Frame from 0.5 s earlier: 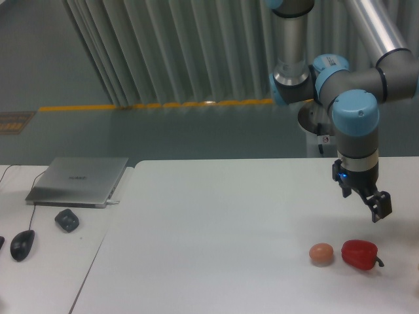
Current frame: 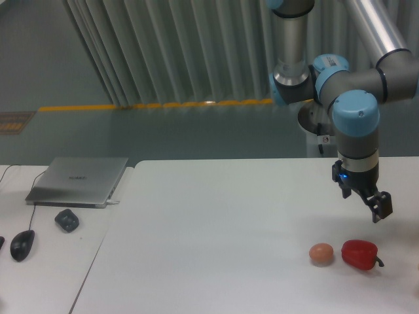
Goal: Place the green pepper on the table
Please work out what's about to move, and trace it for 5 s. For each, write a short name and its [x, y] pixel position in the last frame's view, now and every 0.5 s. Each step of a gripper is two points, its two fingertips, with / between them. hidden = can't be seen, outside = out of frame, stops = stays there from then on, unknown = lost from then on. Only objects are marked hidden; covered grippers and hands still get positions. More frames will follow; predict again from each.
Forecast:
gripper: [376, 218]/[348, 196] [379, 217]/[350, 196] [397, 225]/[363, 206] outside/[401, 201] outside outside outside outside outside outside outside

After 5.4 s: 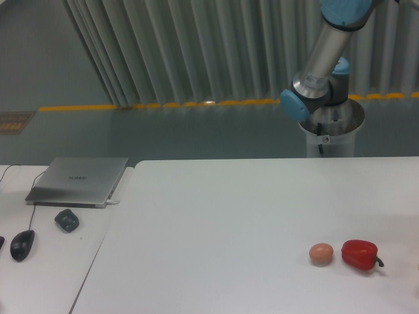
green pepper: hidden hidden hidden hidden hidden hidden [401, 198] [354, 208] [343, 209] [332, 210] [323, 211]
gripper: outside outside outside outside outside outside [408, 204]/[380, 194] [360, 216]/[337, 203] [339, 220]/[319, 206] [333, 222]/[311, 205] [336, 222]/[311, 203]

